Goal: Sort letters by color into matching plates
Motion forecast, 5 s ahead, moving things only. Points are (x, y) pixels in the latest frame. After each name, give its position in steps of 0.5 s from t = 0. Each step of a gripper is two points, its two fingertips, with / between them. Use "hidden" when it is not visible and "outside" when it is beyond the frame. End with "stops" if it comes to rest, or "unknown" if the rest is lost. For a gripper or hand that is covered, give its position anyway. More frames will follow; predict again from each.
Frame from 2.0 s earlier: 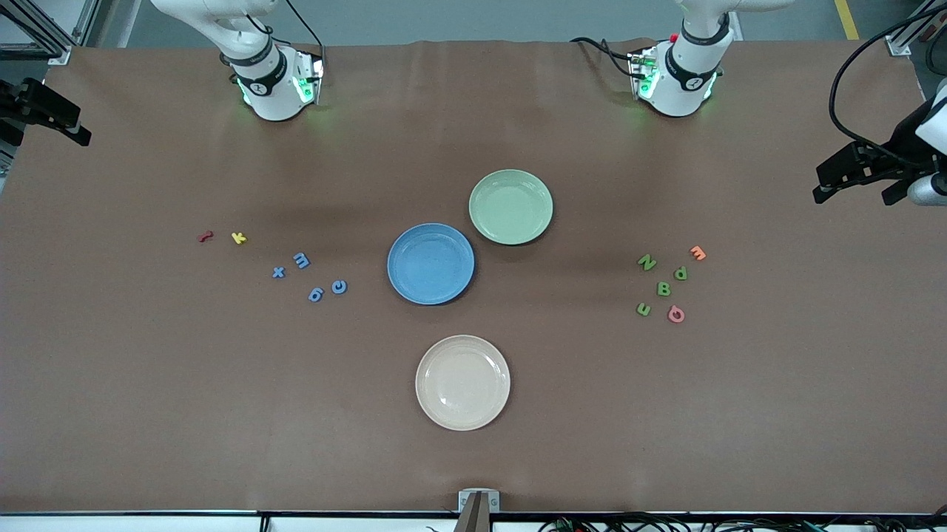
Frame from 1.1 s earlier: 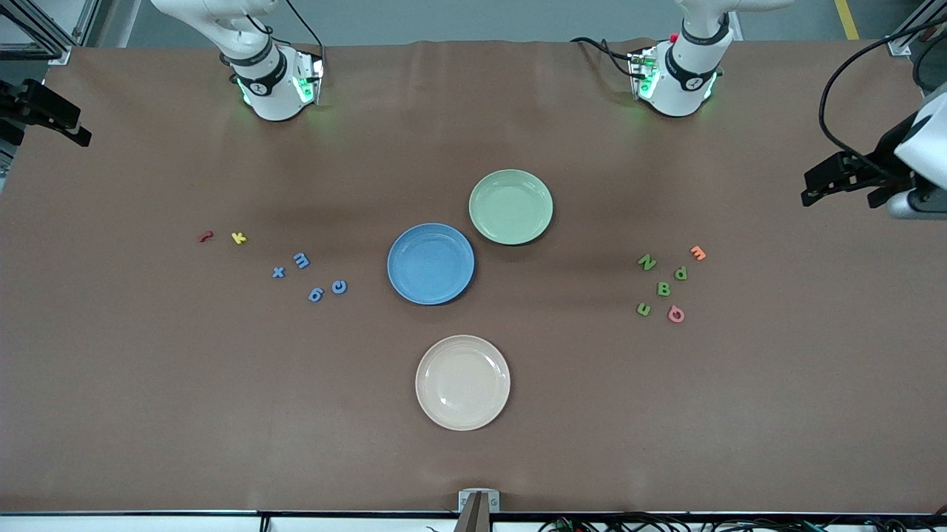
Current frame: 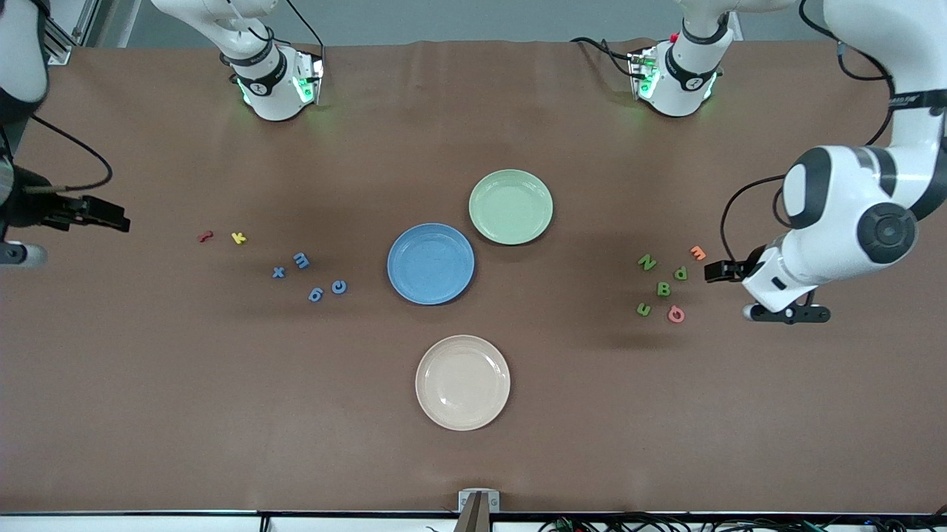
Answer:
robot's left gripper: (710, 279)/(755, 280) (680, 281)/(721, 281) (677, 273)/(709, 273) (674, 273)/(701, 274) (672, 275)/(697, 275) (669, 277)/(693, 277) (675, 278)/(686, 279) (671, 275)/(683, 276) (637, 256)/(650, 256) (564, 235)/(576, 233) (517, 217)/(527, 215)
robot's right gripper: (70, 226)/(126, 226) (135, 274)/(182, 278) (205, 280)/(238, 285) (255, 274)/(286, 280) (294, 281)/(323, 288) (299, 291)/(327, 297) (302, 291)/(327, 297) (304, 292)/(326, 297) (306, 293)/(325, 298) (311, 296)/(322, 298) (313, 297)/(323, 299)

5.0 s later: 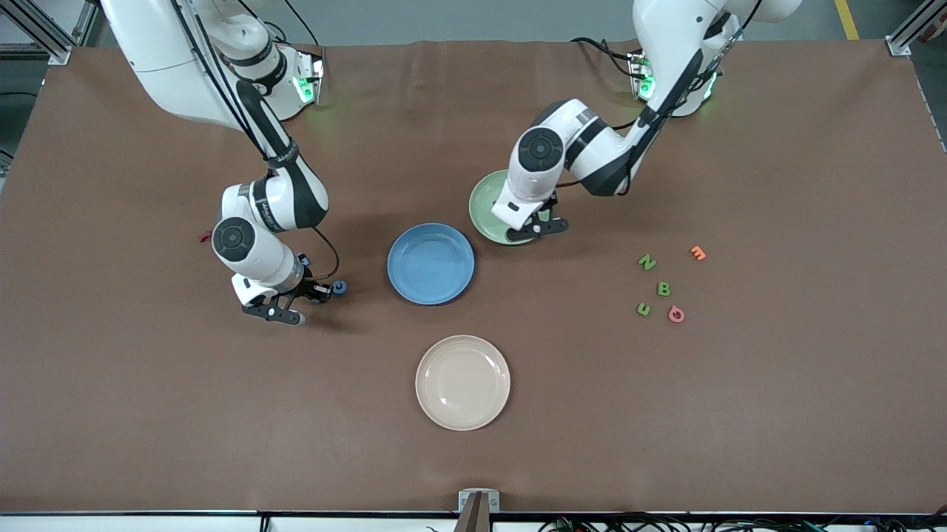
blue letter g: (315, 294) hidden hidden hidden hidden (432, 256) stops
robot's left gripper: (515, 215)/(525, 213) (510, 195)/(521, 194) (505, 195)/(528, 192) (524, 216)/(562, 211) (575, 248)/(615, 243) (614, 266)/(654, 264) (623, 262)/(662, 262) (633, 264)/(670, 264) (629, 262)/(666, 263) (634, 264)/(656, 265) (636, 264)/(655, 265)
robot's right gripper: (313, 297)/(323, 299) (346, 289)/(356, 293) (405, 260)/(415, 264) (425, 251)/(435, 255) (415, 252)/(443, 265) (383, 266)/(420, 280) (334, 288)/(373, 297) (304, 293)/(342, 299) (308, 294)/(345, 300) (319, 292)/(355, 297) (326, 286)/(361, 290)

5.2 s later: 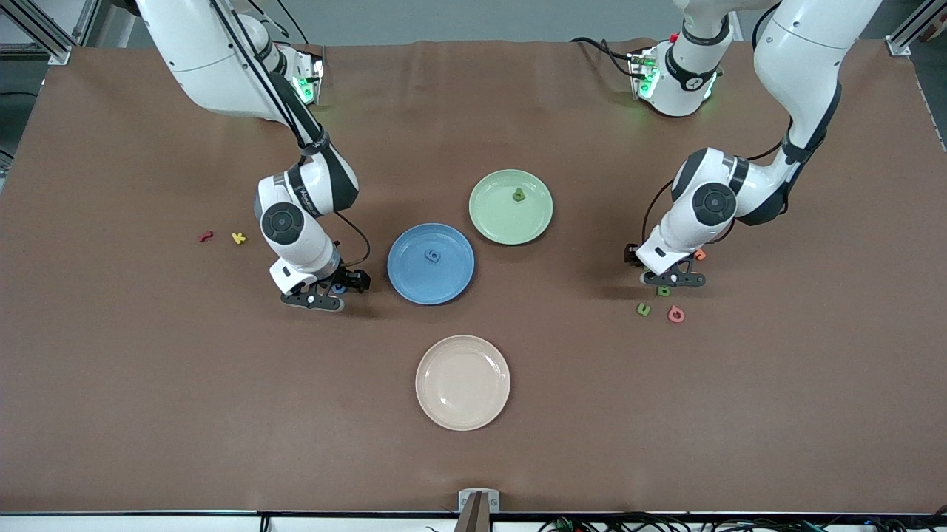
blue letter e: (339, 287) (339, 287) hidden hidden hidden (407, 269) stops
robot's left gripper: (636, 264)/(655, 265) (627, 267)/(644, 268) (579, 251)/(597, 250) (528, 218)/(545, 215) (517, 206)/(534, 203) (519, 211)/(536, 208) (522, 215)/(540, 212) (516, 224)/(552, 216) (551, 255)/(589, 249) (619, 286)/(659, 280) (653, 300)/(693, 295)
robot's right gripper: (326, 285)/(361, 289) (328, 287)/(357, 290) (334, 289)/(349, 291) (334, 287)/(348, 289) (370, 279)/(383, 283) (402, 264)/(415, 268) (396, 262)/(420, 271) (373, 264)/(410, 275) (314, 265)/(353, 272) (278, 265)/(315, 269) (267, 268)/(296, 270)

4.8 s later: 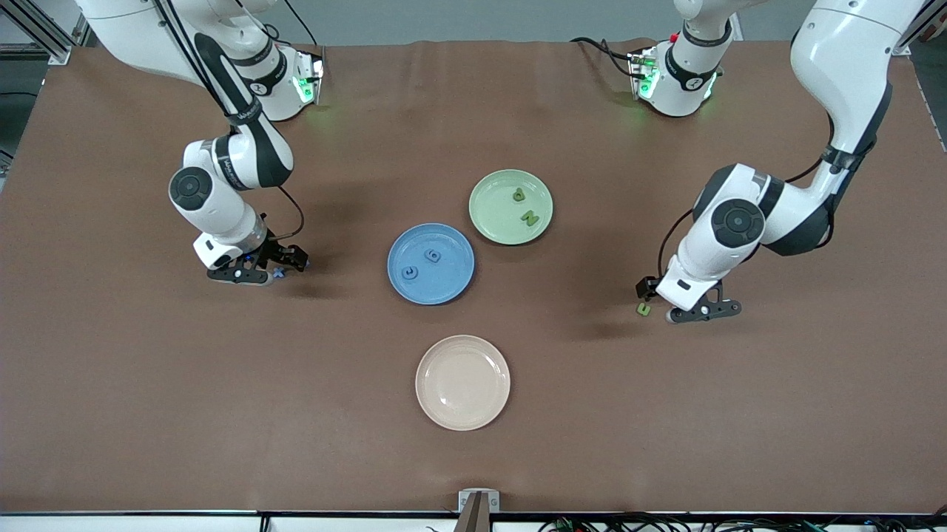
robot's left gripper: (648, 298)/(689, 292) (650, 299)/(689, 295) (650, 294)/(685, 290) (648, 292)/(676, 289) (650, 293)/(673, 291) (654, 294)/(668, 292) (655, 293)/(667, 292) (624, 284)/(636, 282) (560, 250)/(572, 248) (502, 205)/(514, 202) (494, 193)/(505, 190)
robot's right gripper: (266, 266)/(300, 269) (276, 267)/(297, 268) (291, 260)/(313, 260) (294, 258)/(316, 258) (294, 258)/(316, 258) (290, 260)/(312, 259) (286, 260)/(308, 260) (287, 260)/(309, 260) (289, 261)/(309, 261) (294, 264)/(304, 263) (318, 269)/(329, 270)

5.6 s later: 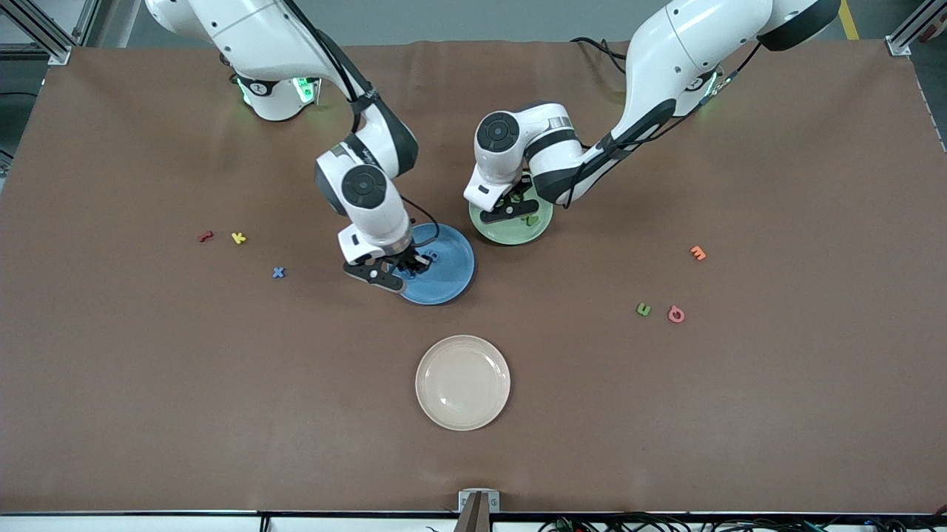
robot's left gripper: (496, 201)/(506, 198) (490, 204)/(508, 200) (492, 223)/(528, 215) (542, 260)/(579, 251) (564, 282)/(602, 272) (617, 309)/(657, 296) (624, 316)/(666, 306) (655, 322)/(697, 316) (667, 314)/(708, 308) (659, 307)/(699, 302) (638, 302)/(677, 297)
robot's right gripper: (402, 268)/(413, 272) (435, 273)/(445, 278) (425, 267)/(455, 281) (380, 277)/(416, 290) (312, 277)/(351, 283) (257, 275)/(294, 274) (250, 277)/(280, 276) (258, 277)/(284, 275) (263, 277)/(289, 274) (270, 277)/(283, 276) (282, 276)/(293, 275)

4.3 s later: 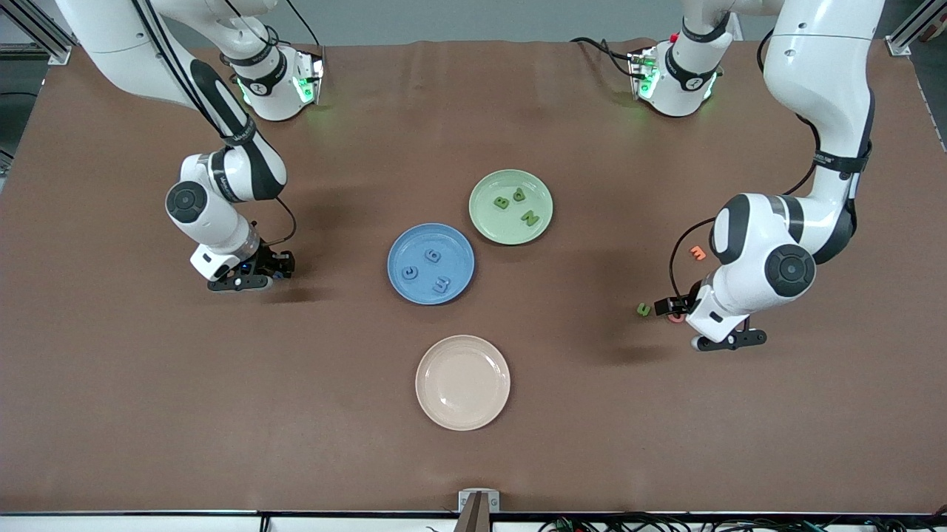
blue letter x: (278, 272) hidden hidden hidden hidden (456, 258) stops
robot's left gripper: (662, 312)/(702, 307) (646, 302)/(685, 298) (627, 303)/(664, 299) (626, 309)/(661, 305) (628, 312)/(654, 309) (634, 314)/(646, 313) (626, 312)/(639, 310) (568, 281)/(581, 278) (506, 236)/(518, 233) (494, 218)/(507, 216) (496, 220)/(509, 217)
robot's right gripper: (265, 277)/(288, 275) (272, 277)/(283, 277) (340, 272)/(351, 274) (405, 253)/(415, 256) (443, 255)/(453, 259) (447, 256)/(458, 261) (435, 250)/(468, 266) (375, 259)/(416, 271) (216, 259)/(267, 261) (98, 239)/(153, 241) (77, 234)/(135, 236)

